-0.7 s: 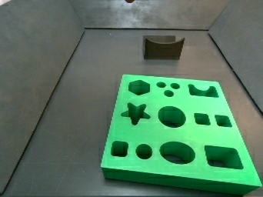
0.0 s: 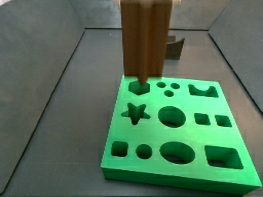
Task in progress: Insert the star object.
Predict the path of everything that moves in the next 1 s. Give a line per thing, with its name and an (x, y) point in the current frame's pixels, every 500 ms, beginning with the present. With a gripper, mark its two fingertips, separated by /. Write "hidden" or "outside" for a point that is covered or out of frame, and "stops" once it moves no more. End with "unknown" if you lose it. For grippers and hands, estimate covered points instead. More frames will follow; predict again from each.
brown star peg: (145, 38) (150, 80) (136, 91)
robot gripper: (128, 6)/(164, 7) (136, 56)/(168, 57) (125, 72)/(150, 74)

